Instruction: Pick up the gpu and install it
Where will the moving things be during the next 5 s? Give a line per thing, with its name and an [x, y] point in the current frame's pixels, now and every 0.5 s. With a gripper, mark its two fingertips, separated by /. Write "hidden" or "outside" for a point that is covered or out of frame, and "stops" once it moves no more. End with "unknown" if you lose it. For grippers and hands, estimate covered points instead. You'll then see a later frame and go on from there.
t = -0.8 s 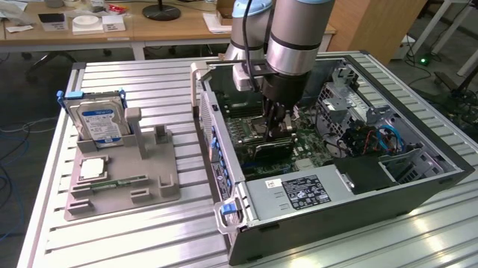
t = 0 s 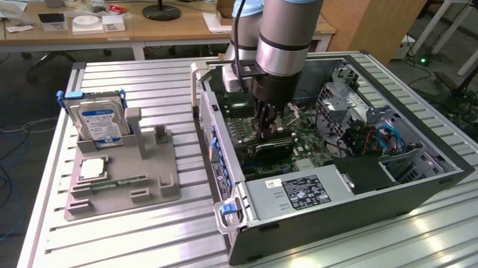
gripper: [262, 142]/[262, 142] [260, 142]/[260, 142] [258, 141]/[258, 141] [258, 138]/[258, 138] [258, 137]/[258, 137] [255, 137]/[255, 138] [255, 137]/[255, 137] [255, 136]/[255, 136] [255, 136]/[255, 136] [248, 137]/[248, 137] [243, 138]/[243, 138]

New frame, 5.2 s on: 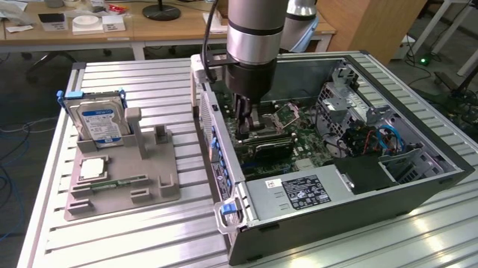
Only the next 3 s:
gripper: [242, 138]/[242, 139] [241, 138]/[241, 139] [236, 138]/[236, 138] [234, 135]/[234, 136] stops

